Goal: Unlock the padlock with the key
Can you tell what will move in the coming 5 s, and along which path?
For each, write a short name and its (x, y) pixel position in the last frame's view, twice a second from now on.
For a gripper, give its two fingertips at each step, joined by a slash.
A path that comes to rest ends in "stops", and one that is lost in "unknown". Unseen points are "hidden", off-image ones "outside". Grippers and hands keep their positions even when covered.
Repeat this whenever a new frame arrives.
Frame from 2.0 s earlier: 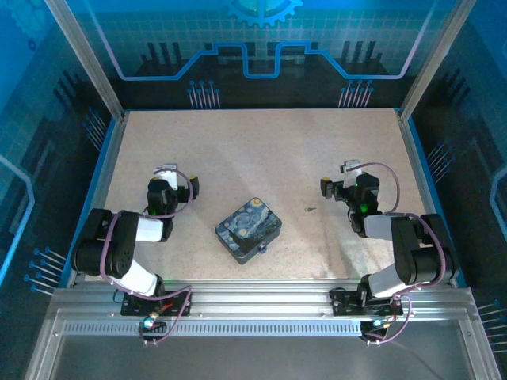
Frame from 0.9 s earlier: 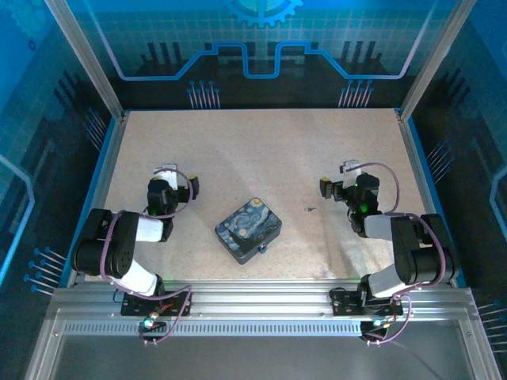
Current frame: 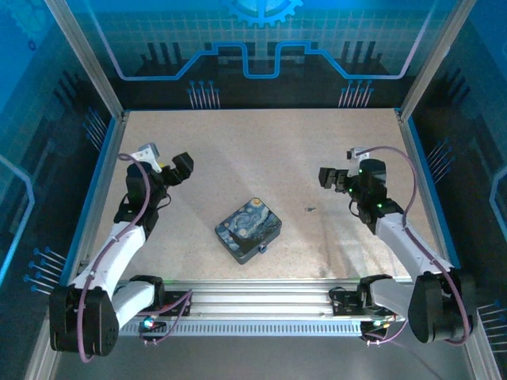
robot's left gripper: (163, 164)/(186, 155) (202, 198)/(219, 184) (204, 207)/(220, 193) (203, 208)/(220, 194) (203, 210)/(220, 195) (203, 210)/(220, 195) (208, 212)/(222, 196) (221, 209)/(233, 195) (236, 212)/(246, 203) (251, 221)/(259, 216) (258, 223)/(263, 221)
robot's right gripper: (325, 169)/(352, 169) (304, 199)/(322, 198) (301, 205)/(314, 203) (302, 210)/(312, 207) (302, 210)/(309, 209) (308, 209)/(310, 209) (307, 198)/(307, 198) (280, 208)/(280, 207) (265, 231)/(265, 231) (258, 234)/(258, 233) (255, 232)/(255, 232)

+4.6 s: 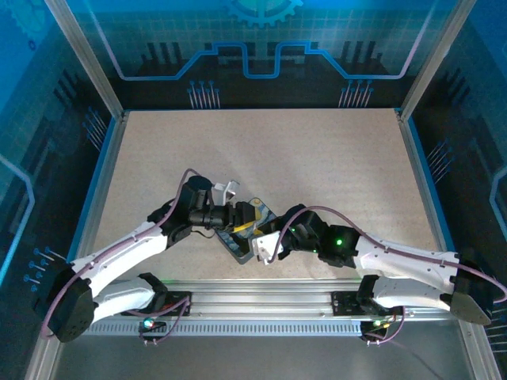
robot's left gripper: (253, 222)/(260, 217) (259, 223)/(262, 221) (258, 218)/(259, 218) (253, 202)/(253, 202) (253, 198)/(253, 198) (253, 191)/(253, 192) (252, 191)/(252, 191) (250, 191)/(251, 191) (250, 191)/(250, 191) (249, 192)/(249, 192) (240, 191)/(245, 194)
robot's right gripper: (257, 233)/(257, 233) (255, 232)/(255, 231) (256, 235)/(255, 227) (263, 218)/(269, 200) (267, 205)/(273, 196) (255, 207)/(258, 201) (251, 203)/(252, 200) (251, 202)/(252, 200) (248, 204)/(249, 203) (250, 204)/(250, 204) (259, 206)/(260, 205)

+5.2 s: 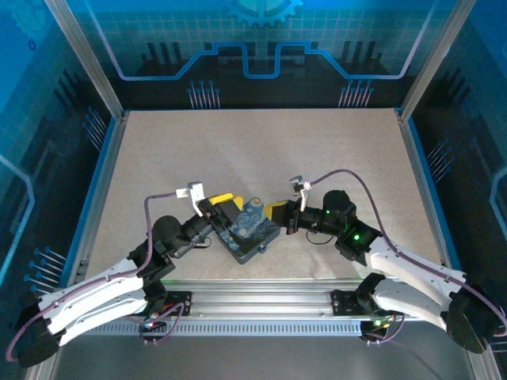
blue Starry Night tin box: (248, 230) (252, 228) (257, 226) (261, 223) (265, 222) (269, 221) (273, 220) (267, 215) (261, 211) stops
robot's left gripper: (232, 195)/(241, 197) (210, 238)/(225, 230) (222, 244)/(238, 234) (232, 221)/(248, 211) (246, 204)/(262, 196) (242, 209)/(259, 208) (252, 243)/(269, 243) (248, 230)/(264, 226) (239, 228)/(255, 227) (240, 231)/(255, 232) (241, 229)/(256, 233)
robot's right gripper: (266, 208)/(266, 208) (273, 220)/(274, 220) (269, 227)/(269, 227) (271, 226)/(271, 226) (279, 223)/(279, 223) (284, 216)/(285, 216) (285, 219)/(286, 219) (279, 217)/(279, 217) (269, 215)/(270, 215) stops

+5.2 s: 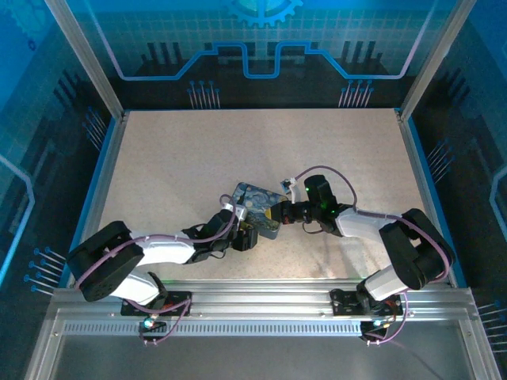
small metal key: hidden hidden hidden hidden hidden (273, 222) (271, 237) (269, 233) (267, 230) stops
robot's left gripper: (241, 231)/(255, 235) (243, 229)/(255, 232) (247, 229)/(256, 231) (250, 229)/(256, 230) (253, 230)/(258, 230) (257, 228)/(261, 228) stops
robot's right gripper: (267, 214)/(268, 214) (267, 213)/(267, 213) (267, 212)/(267, 212) (267, 212)/(267, 212) (271, 214)/(272, 214) (278, 227)/(278, 227) (275, 242)/(276, 242) (273, 236)/(273, 236) stops

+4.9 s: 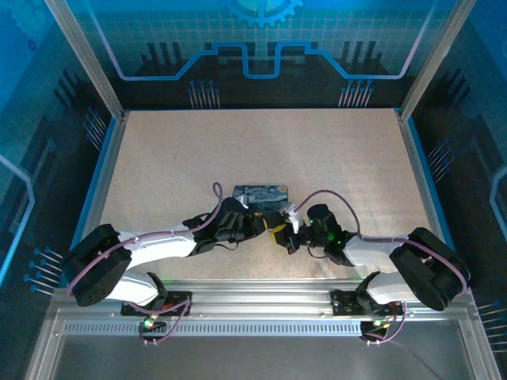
blue Starry Night tin box: (260, 208) (258, 207) (257, 207) (256, 206) (254, 204) (253, 203) (252, 202) (251, 201) (250, 199) (248, 200) (246, 201)
robot's left gripper: (261, 227)/(264, 226) (260, 227)/(264, 225) (259, 226)/(263, 224) (258, 225)/(262, 223) (257, 223)/(261, 221) (257, 222)/(260, 220) (256, 221)/(260, 219) (257, 218)/(260, 216) (257, 219)/(260, 217) (257, 221)/(261, 219) (250, 228)/(261, 221)
robot's right gripper: (271, 233)/(272, 233) (270, 231)/(271, 231) (269, 230)/(269, 229) (267, 228)/(267, 228) (265, 226)/(266, 226) (265, 224)/(266, 224) (264, 222)/(264, 222) (262, 218)/(262, 217) (262, 219)/(262, 219) (262, 222)/(262, 222) (258, 227)/(259, 227)

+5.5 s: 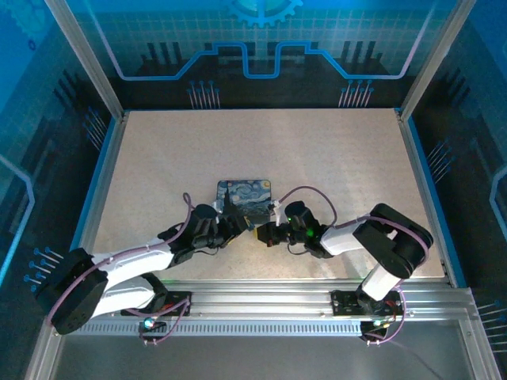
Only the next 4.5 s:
robot's left gripper: (238, 233)/(247, 225) (243, 231)/(251, 223) (245, 230)/(251, 223) stops
robot's right gripper: (254, 232)/(255, 232) (253, 234)/(253, 234) (251, 234)/(252, 234) (251, 233)/(252, 233) (251, 231)/(256, 232) (258, 229)/(268, 228) (268, 232)/(284, 216) (265, 255)/(274, 231) (256, 248)/(261, 232) (251, 241)/(254, 232)

